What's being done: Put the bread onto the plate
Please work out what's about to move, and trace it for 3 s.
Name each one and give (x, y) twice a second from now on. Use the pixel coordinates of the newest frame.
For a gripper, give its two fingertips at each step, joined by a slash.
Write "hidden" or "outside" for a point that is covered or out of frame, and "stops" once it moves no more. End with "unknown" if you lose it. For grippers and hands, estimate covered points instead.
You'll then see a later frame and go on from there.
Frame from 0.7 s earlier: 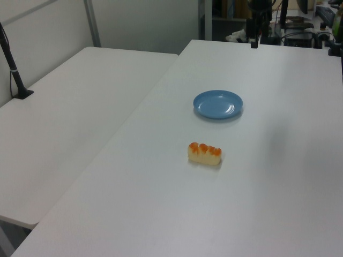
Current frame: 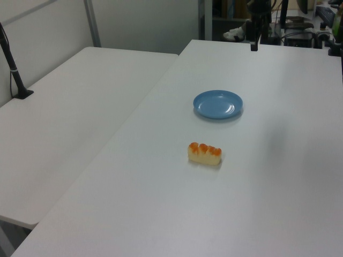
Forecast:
golden bread loaf: (205, 154) (205, 154) (205, 154) (204, 146) (209, 114) (218, 92) (219, 103)
gripper: (265, 39)/(255, 51) (239, 72)/(231, 85) (214, 131)/(205, 147) (210, 147)/(204, 159) (211, 107)/(209, 111) (222, 88)/(219, 93) (222, 87)/(213, 100)

